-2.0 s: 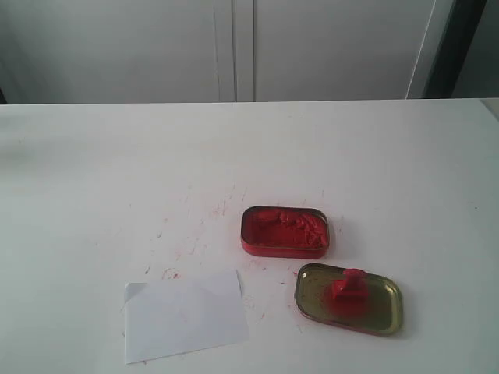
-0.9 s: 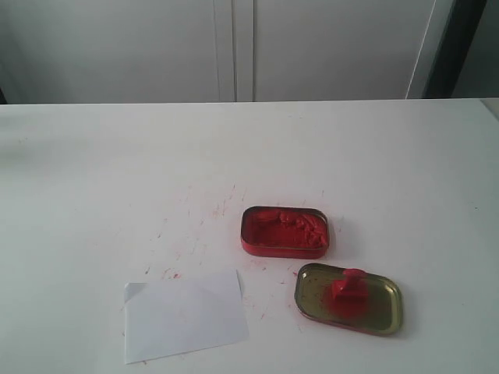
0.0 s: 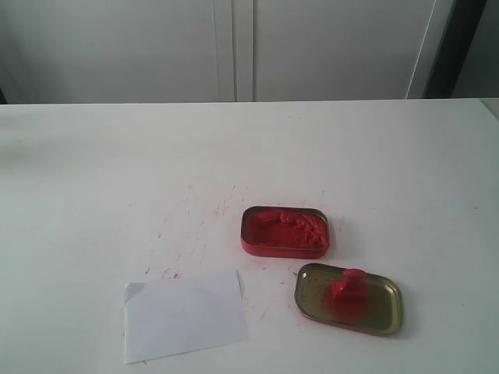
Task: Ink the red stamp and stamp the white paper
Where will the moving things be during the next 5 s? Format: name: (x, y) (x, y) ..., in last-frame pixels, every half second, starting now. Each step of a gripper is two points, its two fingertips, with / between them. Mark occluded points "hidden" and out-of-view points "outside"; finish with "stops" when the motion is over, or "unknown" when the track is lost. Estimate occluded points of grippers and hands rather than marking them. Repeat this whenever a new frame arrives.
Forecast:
robot's right gripper: outside outside (463, 197)/(464, 197) (440, 223)/(440, 223) (396, 236)/(396, 236) (353, 250)/(354, 248) (359, 279)/(353, 250) (356, 288)/(351, 258) (351, 299)/(347, 272) stops

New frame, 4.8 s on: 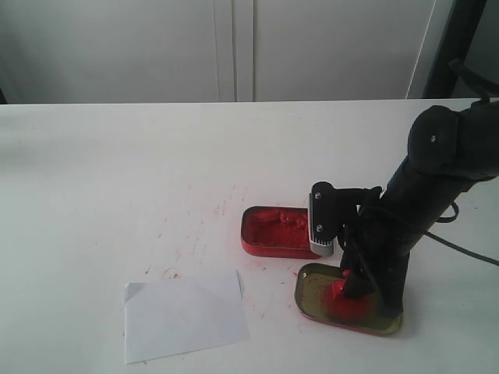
red stamp: (350, 286) (349, 286) (342, 278) (310, 236) (286, 206) (287, 216) (286, 221) (284, 224) (282, 227) (283, 228) (286, 231)
robot's right gripper: (348, 298)/(345, 272) (347, 290)/(346, 280) (342, 285)/(341, 276) (315, 213)/(318, 206) (279, 204)/(281, 197) (280, 218)/(282, 211) (278, 221)/(280, 215) (275, 230)/(278, 224) (276, 247)/(278, 242) (275, 241)/(277, 236) (278, 233)/(281, 227)

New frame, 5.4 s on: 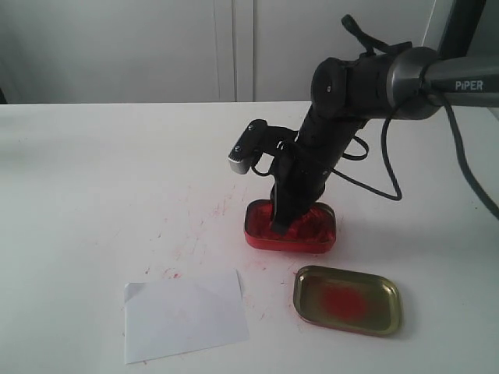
red stamp: (285, 222) (284, 225) (283, 228) (283, 230) (284, 229) (285, 228) (281, 223) (277, 217) (270, 215) (259, 216) (245, 222)
red ink paste tin: (290, 226) (289, 230) (289, 233) (289, 236) (290, 237) (291, 237) (289, 236) (286, 236) stops
gold tin lid: (347, 301) (347, 301) (347, 301) (347, 300) (349, 297) (351, 294) (353, 294) (356, 295) stops
robot's right gripper: (277, 223)/(279, 218) (276, 226)/(279, 221) (276, 231)/(279, 226) (273, 227)/(277, 222) (276, 229)/(280, 225) (278, 230)/(282, 227) (273, 225)/(278, 222) (271, 227)/(276, 224) (267, 210)/(272, 207) (264, 200)/(269, 197) (238, 212)/(243, 209)

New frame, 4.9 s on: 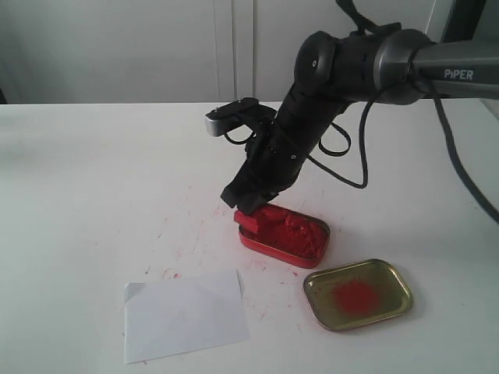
red stamp: (249, 217) (229, 243) (209, 270) (189, 296) (187, 299) (189, 310) (188, 307) (182, 293) (182, 288) (182, 279) (179, 250)
white paper sheet: (185, 316) (185, 316) (185, 316) (185, 316) (184, 316) (183, 316) (182, 313) (175, 301) (177, 305) stops
robot's right gripper: (243, 212)/(249, 208) (210, 222)/(215, 217) (163, 261)/(168, 253) (177, 297)/(181, 288) (176, 300)/(181, 292) (186, 326)/(191, 318) (179, 311)/(183, 303) (170, 293)/(175, 285) (169, 291)/(174, 283) (172, 276)/(178, 269) (168, 247)/(174, 243)

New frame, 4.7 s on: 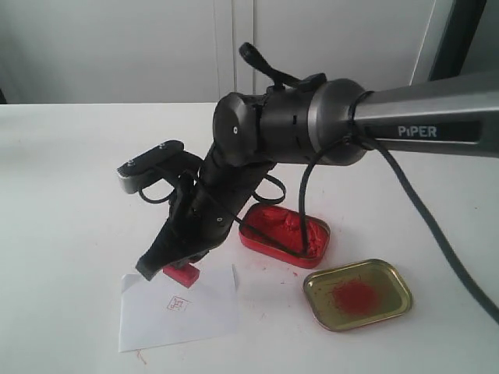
red stamp: (182, 269) (178, 238) (172, 213) (171, 210) (167, 209) (160, 218) (163, 223) (166, 228) (167, 230) (171, 230) (179, 229)
robot's right gripper: (174, 265)/(181, 260) (171, 232)/(178, 229) (168, 205)/(174, 204) (169, 198)/(176, 199) (162, 198)/(167, 200) (157, 212)/(162, 213) (156, 212)/(162, 214) (158, 211)/(167, 213) (157, 214)/(174, 218) (164, 213)/(181, 215) (176, 210)/(194, 210)

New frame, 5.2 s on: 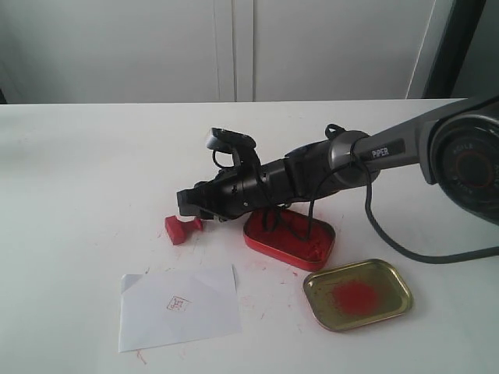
robot's right gripper: (178, 210)/(196, 210) (178, 190)/(189, 190) (182, 183)/(182, 183) (180, 180)/(181, 180) (257, 208)/(257, 208) (325, 206)/(325, 206) (384, 209)/(384, 209) (438, 182)/(438, 182) (492, 182)/(493, 182) outside outside

